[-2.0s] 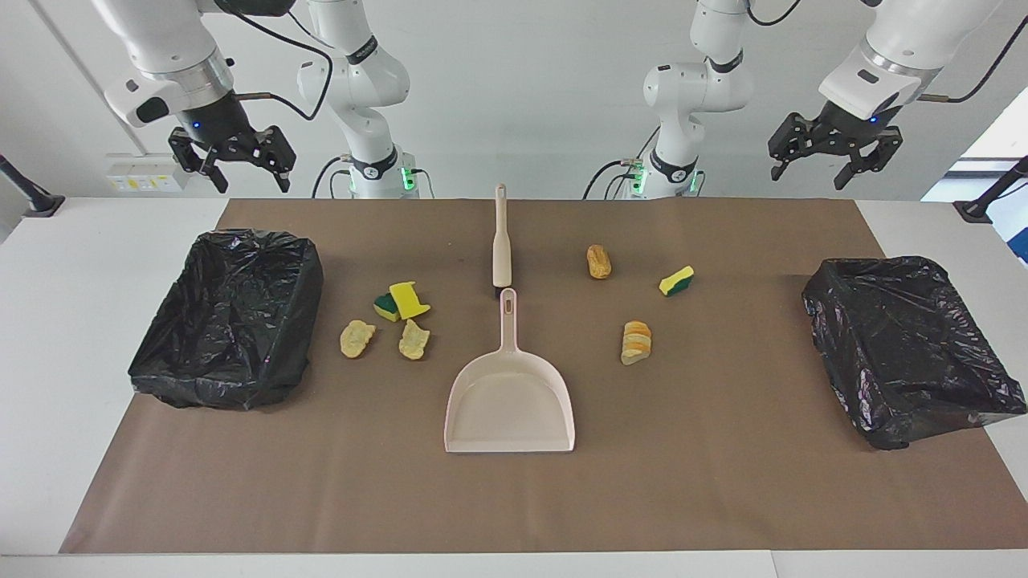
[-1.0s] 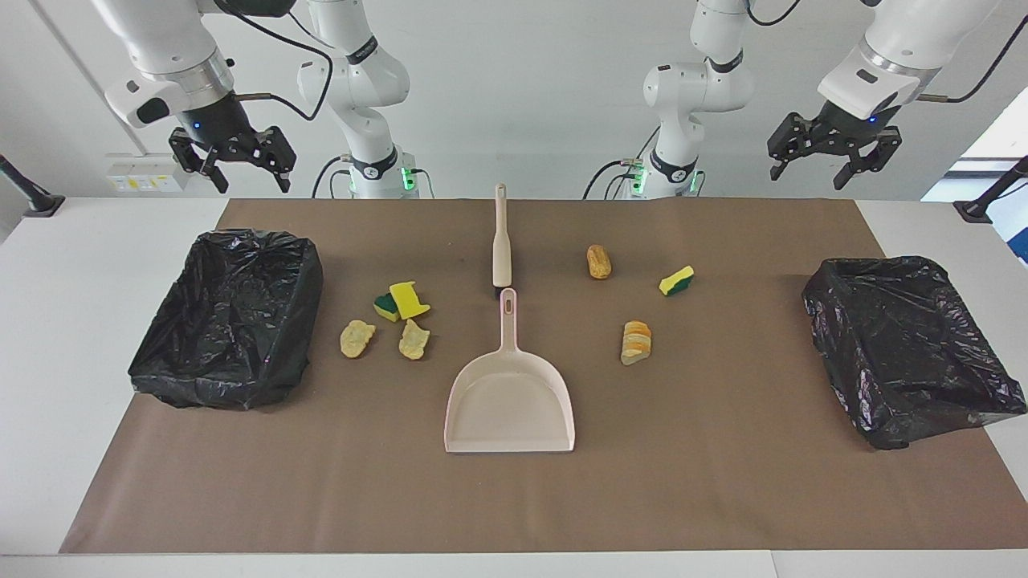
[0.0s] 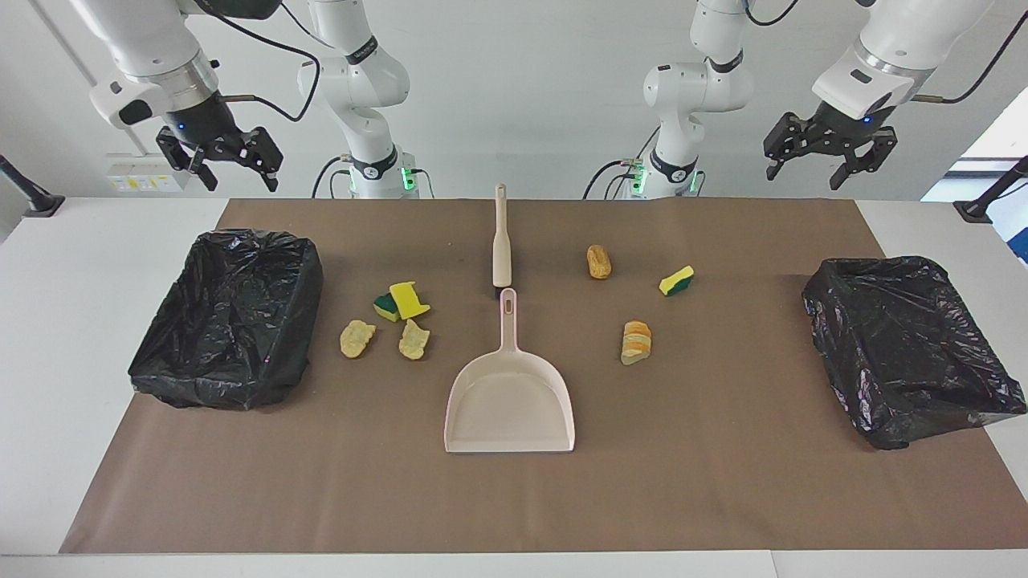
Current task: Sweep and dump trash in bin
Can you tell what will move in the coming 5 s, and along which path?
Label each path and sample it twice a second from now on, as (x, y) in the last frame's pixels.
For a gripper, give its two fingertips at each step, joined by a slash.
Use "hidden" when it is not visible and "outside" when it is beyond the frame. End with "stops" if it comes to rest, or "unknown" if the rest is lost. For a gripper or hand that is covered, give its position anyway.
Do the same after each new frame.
hand brush with black bristles: (501, 244) (501, 244) (501, 244) (501, 244) (501, 244) (501, 244) hidden hidden (586, 223) (586, 225) (593, 228)
robot's left gripper: (767, 176)/(825, 184) (705, 157)/(758, 168) (607, 163)/(655, 171) (540, 174)/(582, 179) (489, 202)/(527, 206) (484, 209)/(521, 213) (491, 212)/(513, 214) (508, 206)/(519, 207) (564, 177)/(575, 175) (567, 183)/(578, 181) (585, 185)/(595, 185)
robot's right gripper: (216, 187)/(272, 188) (218, 187)/(274, 188) (217, 187)/(273, 188) (281, 208)/(337, 211) (382, 272)/(432, 280) (455, 293)/(501, 299) (488, 314)/(533, 316) (486, 320)/(530, 322) (488, 319)/(528, 321) (501, 323)/(516, 324) (491, 323)/(506, 323)

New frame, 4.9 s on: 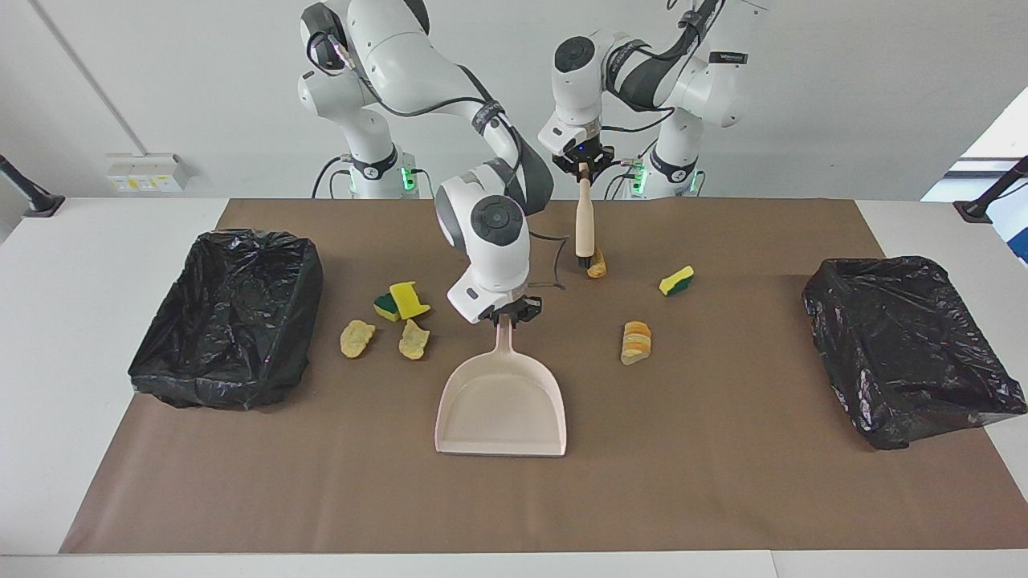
pink dustpan: (501, 397) (460, 382) (464, 357) (503, 300) (508, 299) (521, 309) (536, 304) (543, 298) stops
hand brush with black bristles: (585, 220) (626, 260) (644, 276) (672, 344) (668, 361) (641, 307) (654, 270) (702, 235) (711, 232) (664, 265) (597, 276)
golden-brown bread roll: (596, 262) (647, 281) (666, 295) (671, 297) (671, 297) (667, 295) (670, 294) (670, 294) (670, 294) (642, 317) (604, 341)
striped bread piece: (636, 342) (636, 342) (636, 342) (636, 351) (636, 352) (631, 305) (631, 300) (631, 300) (631, 300) (613, 303) (568, 288)
small yellow-green sponge piece: (676, 281) (678, 281) (694, 279) (692, 281) hidden (695, 279) (697, 278) (697, 278) (697, 278) (655, 297) (581, 303)
robot's left gripper: (580, 181)/(590, 181) (621, 217)/(632, 217) (648, 233)/(660, 233) (645, 295)/(656, 293) (614, 308)/(624, 304) (613, 262)/(623, 258) (639, 213)/(649, 207) (677, 193)/(686, 186) (674, 203)/(683, 197) (642, 235)/(653, 232) (586, 236)/(597, 237)
robot's right gripper: (496, 324)/(512, 325) (432, 306)/(448, 303) (424, 273)/(437, 264) (430, 265)/(438, 255) (441, 277)/(448, 267) (453, 285)/(459, 275) (472, 282)/(476, 271) stops

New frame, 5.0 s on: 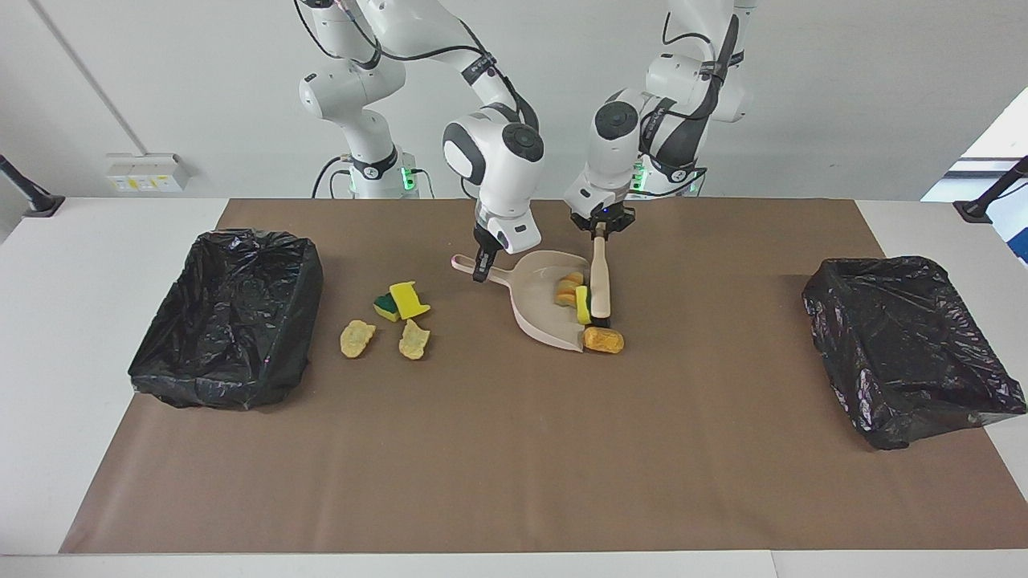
hand brush with black bristles: (599, 276) (569, 267) (572, 260) (617, 293) (627, 343) (631, 378) (621, 362) (601, 325) (577, 288) (611, 271) (624, 268)
golden-brown bread roll: (604, 340) (602, 350) (604, 348) (606, 356) (599, 358) (594, 360) (592, 355) (569, 335) (538, 311) (550, 316) (546, 310)
striped bread piece: (570, 289) (540, 278) (538, 278) (540, 278) (541, 280) (543, 281) (543, 281) (544, 280) (545, 279) (546, 278) (537, 270)
small yellow-green sponge piece: (583, 303) (546, 295) (545, 294) (571, 302) (568, 305) (565, 309) (565, 310) (559, 304) (549, 295) (555, 295) (550, 288)
robot's left gripper: (589, 237)/(600, 237) (567, 218)/(578, 220) (596, 234)/(607, 234) (637, 255)/(649, 258) (654, 312)/(667, 317) (648, 325)/(659, 331) (629, 286)/(639, 293) (604, 246)/(614, 252) (616, 229)/(627, 234) (623, 219)/(635, 221) (613, 215)/(624, 214)
robot's right gripper: (478, 280)/(482, 270) (478, 280)/(482, 270) (478, 280)/(482, 270) (478, 280)/(482, 270) (478, 280)/(481, 269) (478, 268)/(485, 259) (478, 267)/(485, 258) (478, 267)/(485, 258) (478, 267)/(485, 258) (476, 264)/(483, 254) (431, 255)/(440, 245)

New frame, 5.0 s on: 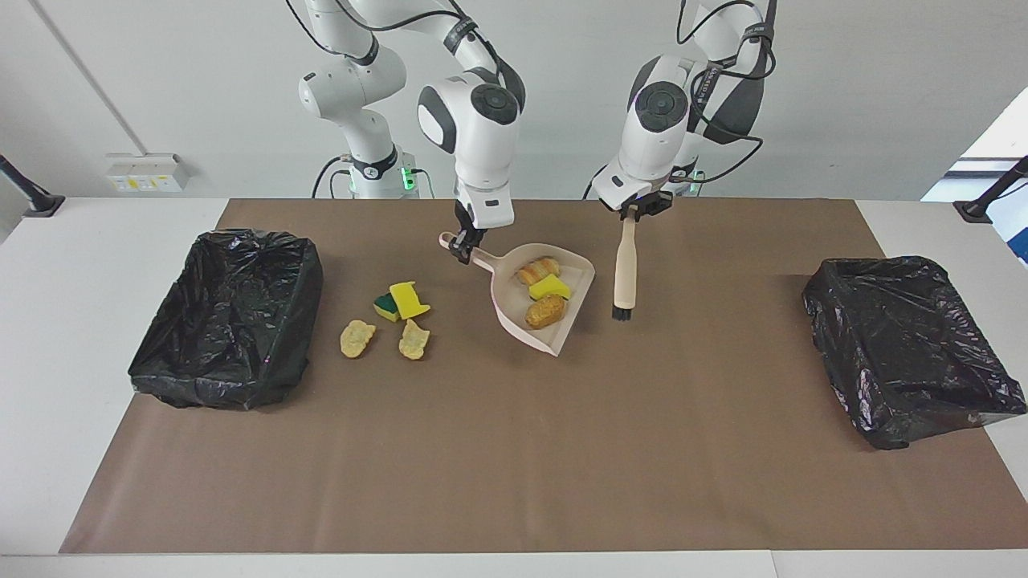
pink dustpan: (535, 291) (446, 276) (322, 263) (207, 267) (151, 273) (147, 270) (146, 271) (146, 270) (146, 269) (148, 273) (155, 261)
hand brush with black bristles: (625, 268) (591, 249) (561, 231) (547, 225) stops
golden-brown bread roll: (546, 310) (452, 296) (320, 285) (201, 289) (151, 295) (156, 295) (170, 310) (234, 337) stops
striped bread piece: (537, 270) (453, 252) (337, 239) (224, 244) (166, 250) (165, 249) (175, 255) (177, 255) (184, 257) (265, 291) (270, 299)
small yellow-green sponge piece: (549, 287) (461, 271) (338, 258) (222, 263) (168, 271) (167, 270) (177, 278) (180, 278) (184, 280) (208, 324) (196, 323)
robot's left gripper: (610, 214)/(621, 214) (554, 196)/(564, 195) (536, 187)/(545, 186) (537, 189)/(547, 189) (534, 192)/(550, 191) (542, 209)/(584, 209) (644, 201)/(696, 203) (747, 161)/(806, 164) (783, 153)/(843, 156) (784, 151)/(845, 156) (789, 149)/(851, 154)
robot's right gripper: (427, 254)/(435, 244) (299, 240)/(310, 228) (184, 226)/(199, 214) (92, 234)/(107, 222) (51, 239)/(64, 226) (41, 237)/(53, 223) (42, 241)/(53, 227) (40, 238)/(51, 224) (35, 236)/(47, 222) (41, 229)/(53, 216) (76, 190)/(93, 179)

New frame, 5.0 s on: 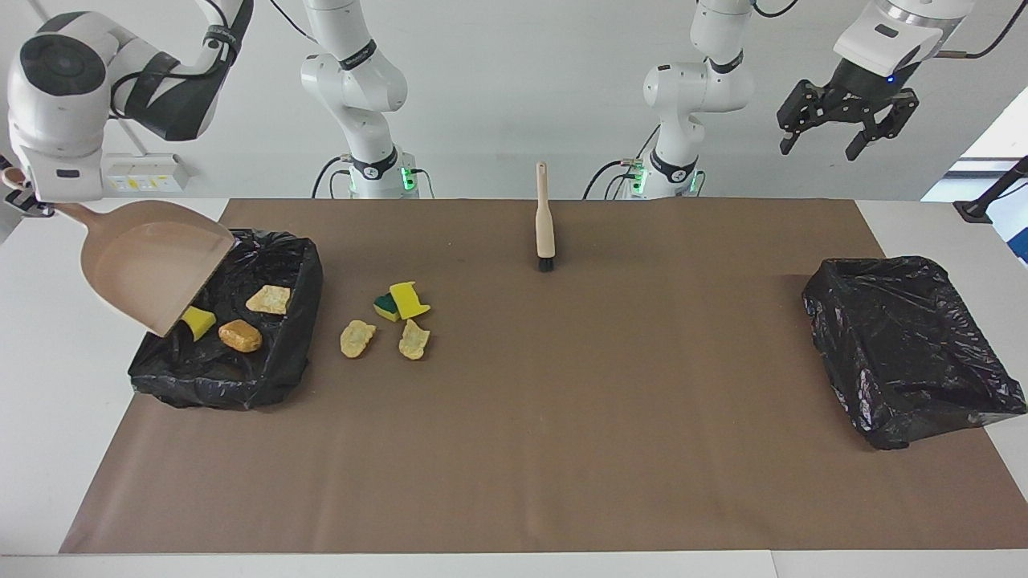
pink dustpan: (149, 260) (228, 279) (315, 299) (455, 332) (506, 343) (545, 366) (557, 374) stops
robot's left gripper: (789, 149)/(851, 154) (789, 149)/(851, 153) (789, 148)/(850, 153) (789, 147)/(850, 151) (788, 146)/(850, 151) (787, 146)/(848, 151) (786, 146)/(847, 151) (786, 145)/(848, 152) (784, 154)/(845, 160) (709, 215)/(766, 221) (620, 277)/(671, 279)
robot's right gripper: (70, 190)/(87, 179) (197, 214)/(217, 207) (334, 228)/(352, 225) (464, 262)/(480, 261) (515, 278)/(530, 277) (538, 300)/(552, 299) (544, 307)/(559, 307) (529, 300)/(572, 299) (509, 237)/(555, 236) (530, 184)/(571, 181) (524, 172)/(561, 173)

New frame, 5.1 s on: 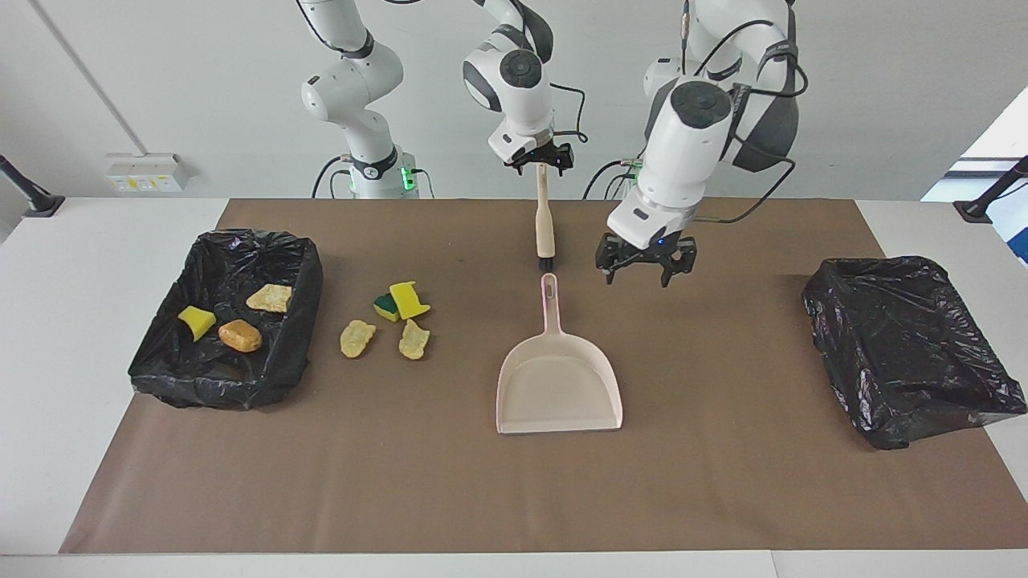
pink dustpan: (557, 379) (557, 379) (557, 379) (556, 379) (553, 380) (560, 370) (555, 345) (542, 329) (525, 314) (521, 310) (519, 306)
hand brush with black bristles: (545, 222) (545, 222) (545, 222) (544, 222) (543, 221) (537, 217) (501, 216) (434, 245) (382, 268) (367, 274) (398, 278)
larger yellow-green sponge piece: (403, 300) (403, 300) (403, 300) (403, 300) (403, 300) (403, 300) (403, 300) (403, 300) (403, 300) (403, 300) (426, 303)
robot's left gripper: (598, 289)/(647, 290) (534, 312)/(579, 315) (533, 319)/(576, 321) (546, 323)/(562, 324) (560, 322)/(575, 326) (595, 305)/(608, 313) (598, 301)/(607, 312) (592, 297)/(597, 309) (571, 286)/(575, 298) stops
robot's right gripper: (523, 173)/(560, 174) (528, 176)/(564, 177) (527, 179)/(562, 180) (530, 183)/(562, 184) (540, 186)/(550, 186) (535, 178)/(545, 178) (498, 172)/(509, 173) (436, 206)/(447, 209) (377, 220)/(389, 222) (363, 223)/(375, 224) (393, 231)/(404, 230)

